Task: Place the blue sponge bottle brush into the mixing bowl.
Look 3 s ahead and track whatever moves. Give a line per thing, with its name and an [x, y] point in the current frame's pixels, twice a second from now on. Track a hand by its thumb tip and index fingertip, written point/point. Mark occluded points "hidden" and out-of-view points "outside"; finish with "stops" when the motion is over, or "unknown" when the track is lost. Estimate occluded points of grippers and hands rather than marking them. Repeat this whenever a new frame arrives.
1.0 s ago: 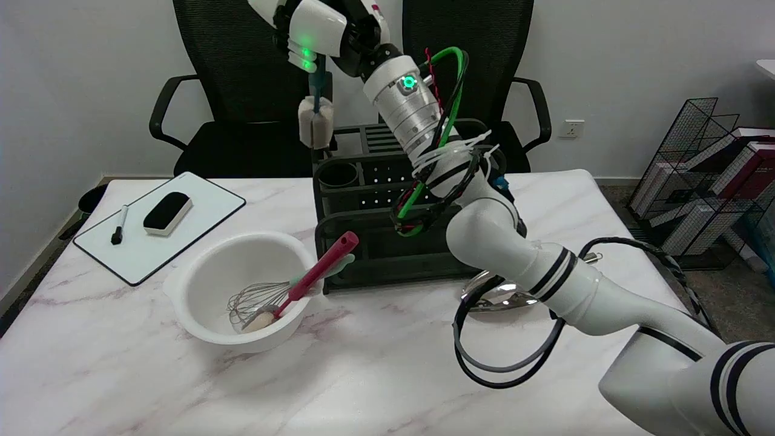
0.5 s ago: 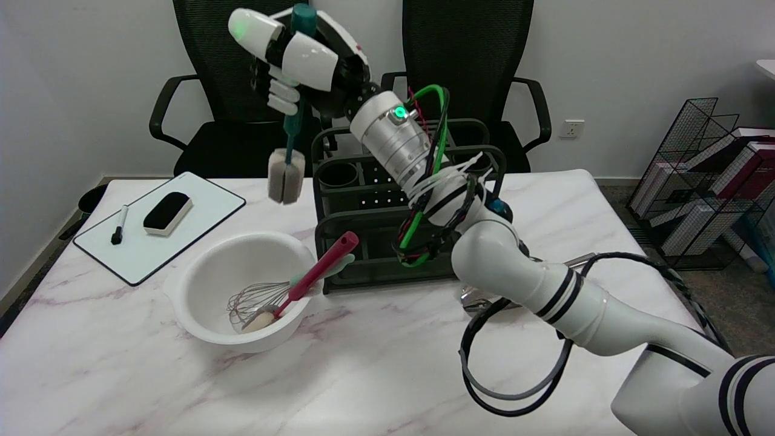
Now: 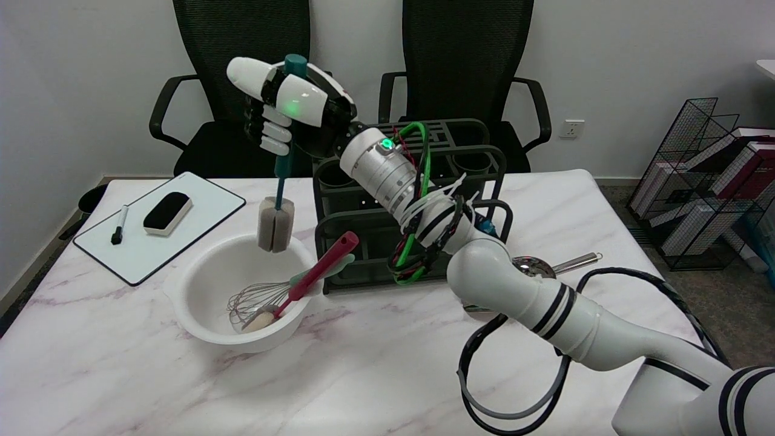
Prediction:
blue sponge bottle brush: [285, 159] [279, 186] [274, 202] [269, 206] [264, 217] [260, 233] [257, 246]
white robot hand: [283, 93]/[274, 115] [279, 123]/[269, 141] [273, 140]/[264, 157] [265, 146]/[257, 161] [249, 145]/[241, 158] [228, 140]/[219, 150] [211, 136]/[201, 144]

